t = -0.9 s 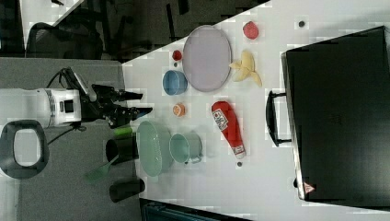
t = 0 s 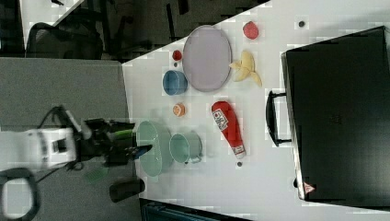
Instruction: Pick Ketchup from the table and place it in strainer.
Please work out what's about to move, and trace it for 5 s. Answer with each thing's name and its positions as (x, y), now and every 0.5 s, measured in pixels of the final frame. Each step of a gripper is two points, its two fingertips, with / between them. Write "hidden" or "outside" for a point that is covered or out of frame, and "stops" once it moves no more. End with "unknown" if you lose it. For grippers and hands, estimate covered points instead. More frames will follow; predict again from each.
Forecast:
red ketchup bottle: (229, 127) (229, 127) (229, 127) (229, 127) (228, 127) (227, 126) (212, 126) (193, 126) (168, 132) (142, 138) (133, 143)
robot gripper: (152, 147)/(135, 125) (181, 134)/(170, 125) (208, 126)/(200, 125) (225, 127)/(217, 125) (236, 127)/(229, 125) (236, 125)/(230, 123) (221, 124)/(214, 122) (203, 124)/(195, 122) (175, 130)/(167, 130) (148, 137)/(138, 137) (139, 142)/(131, 142)

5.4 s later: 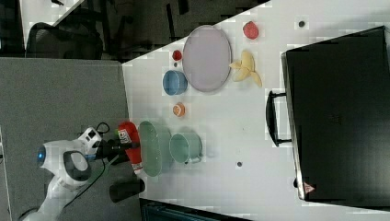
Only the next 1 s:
red ketchup bottle: (130, 145) (142, 147) (153, 148)
robot gripper: (138, 145)/(131, 145) (146, 145)/(139, 145) (153, 145)/(146, 145)

